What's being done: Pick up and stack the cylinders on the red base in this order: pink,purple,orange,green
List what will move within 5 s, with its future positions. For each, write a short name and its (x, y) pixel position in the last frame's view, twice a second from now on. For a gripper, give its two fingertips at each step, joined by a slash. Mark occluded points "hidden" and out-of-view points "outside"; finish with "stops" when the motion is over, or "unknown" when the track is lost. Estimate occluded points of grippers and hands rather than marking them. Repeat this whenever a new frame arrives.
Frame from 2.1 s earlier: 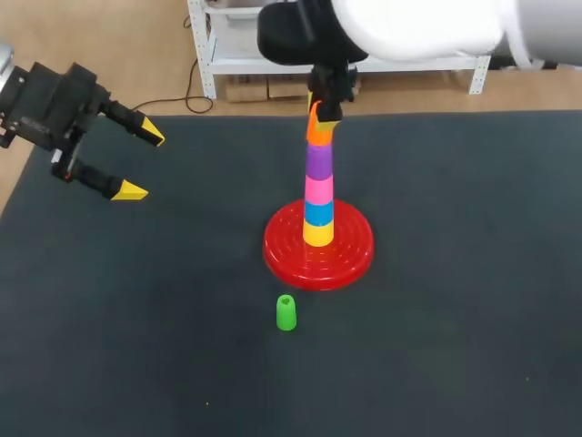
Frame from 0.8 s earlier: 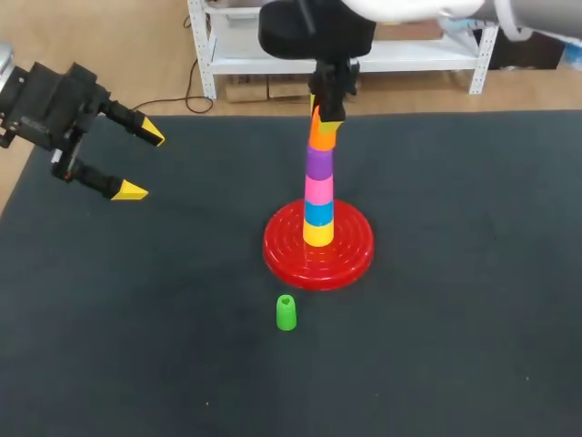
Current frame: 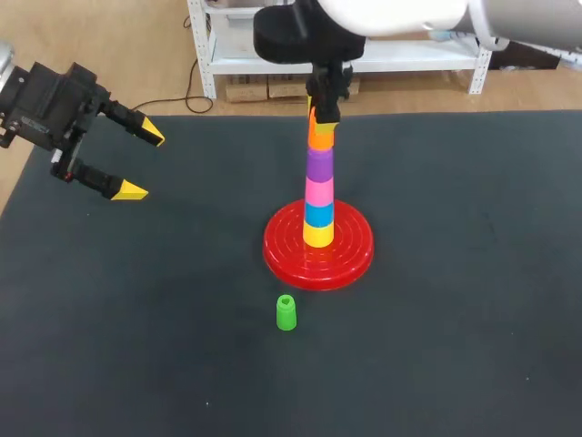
robot's right gripper: (321, 131)/(317, 117) (319, 130)/(314, 115) (321, 136)/(316, 122) (323, 135)/(319, 121) (321, 137)/(317, 124) (320, 137)/(316, 124) (321, 149)/(310, 111) (314, 134)/(288, 87) (322, 224)/(289, 176) (315, 277)/(287, 230) (306, 300)/(279, 254)

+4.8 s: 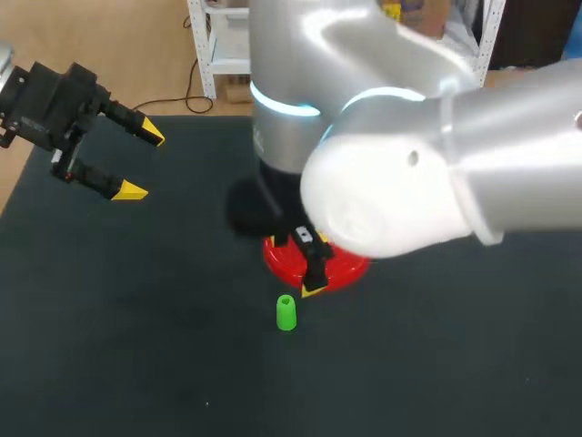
green cylinder: (286, 312) (286, 312) (286, 312) (286, 312) (286, 312) (286, 311) (286, 262) (287, 193) (315, 96) (319, 92) (323, 90)
robot's right gripper: (309, 290)/(281, 244) (309, 315)/(285, 266) (301, 326)/(280, 278) (297, 329)/(278, 282) (294, 323)/(281, 290) (291, 314)/(286, 301) (281, 285)/(276, 272) (292, 196)/(288, 182) (323, 99)/(317, 85) (332, 77)/(326, 65) (327, 92)/(321, 80)

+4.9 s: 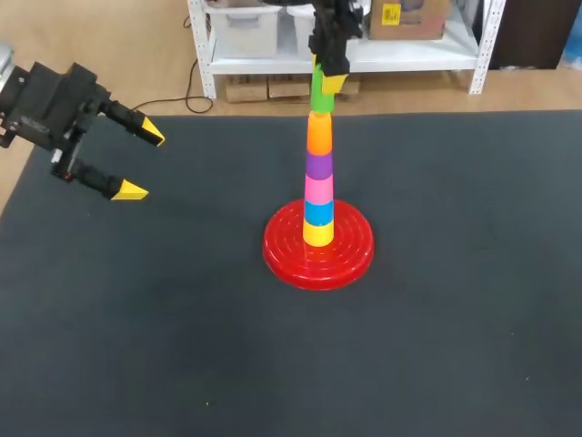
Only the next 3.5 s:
green cylinder: (323, 88) (323, 95) (322, 96) (321, 98) stops
robot's right gripper: (329, 90)/(323, 78) (329, 97)/(323, 86) (326, 100)/(320, 88) (327, 102)/(321, 90) (326, 107)/(320, 96) (323, 105)/(318, 94) (320, 116)/(304, 80) (343, 97)/(334, 57)

